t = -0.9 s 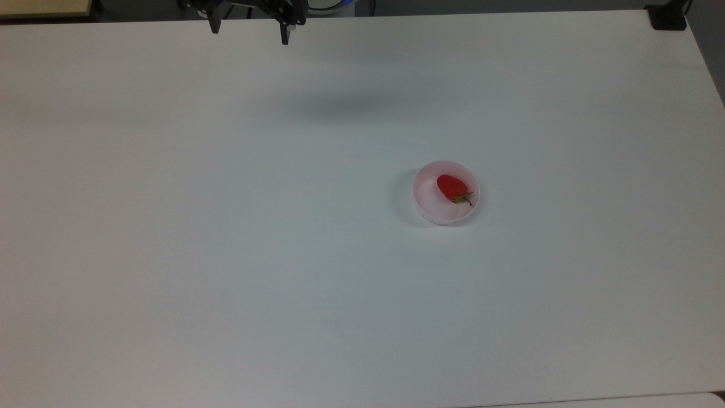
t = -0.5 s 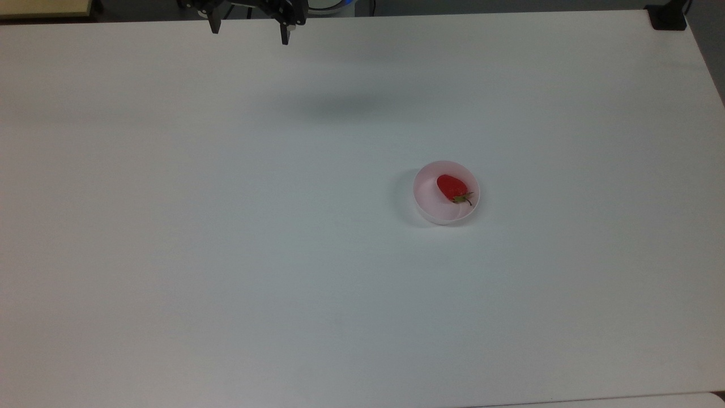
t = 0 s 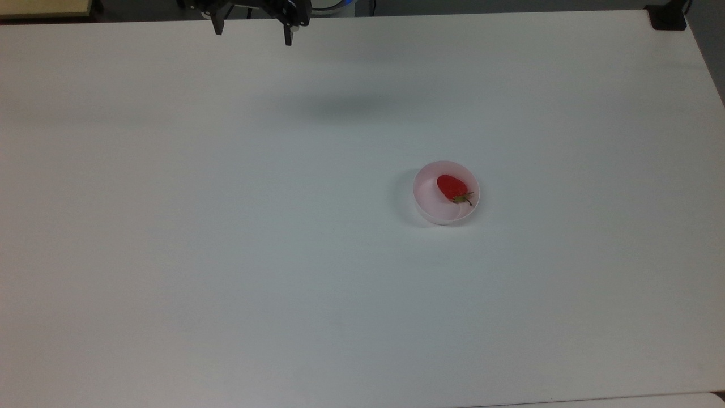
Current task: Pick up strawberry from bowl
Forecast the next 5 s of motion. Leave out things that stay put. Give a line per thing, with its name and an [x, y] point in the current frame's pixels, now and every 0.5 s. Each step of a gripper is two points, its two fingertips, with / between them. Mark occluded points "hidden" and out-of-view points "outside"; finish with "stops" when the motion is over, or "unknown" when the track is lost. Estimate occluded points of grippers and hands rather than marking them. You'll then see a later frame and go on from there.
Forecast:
red strawberry: [454, 189] [454, 189] [454, 189] [454, 189] [454, 189] [454, 189] [454, 189] [452, 189] [446, 192] [449, 186] [385, 187]
gripper: [225, 33]/[286, 43] [270, 56]/[331, 59] [341, 105]/[400, 100] [381, 147]/[435, 140] [421, 171]/[463, 165] [425, 186]/[464, 182] [425, 188]/[463, 184] [424, 190]/[461, 186] [431, 196]/[465, 191] [442, 197]/[464, 194] [393, 186]/[417, 186]

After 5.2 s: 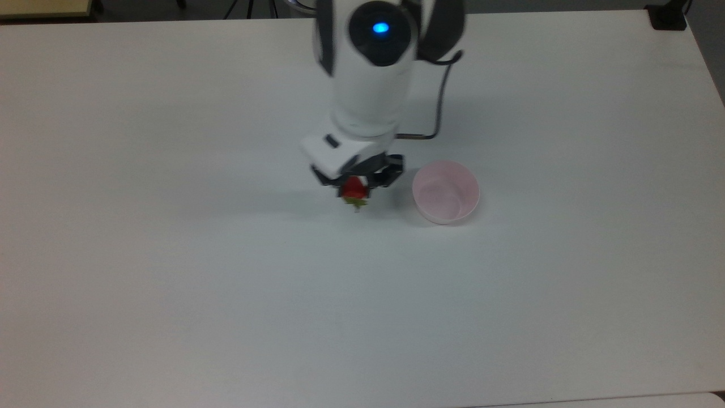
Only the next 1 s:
red strawberry: [355, 189] [278, 196] [284, 204]
gripper: [350, 193]/[374, 193] [268, 197]/[291, 199] [251, 194]/[291, 198]

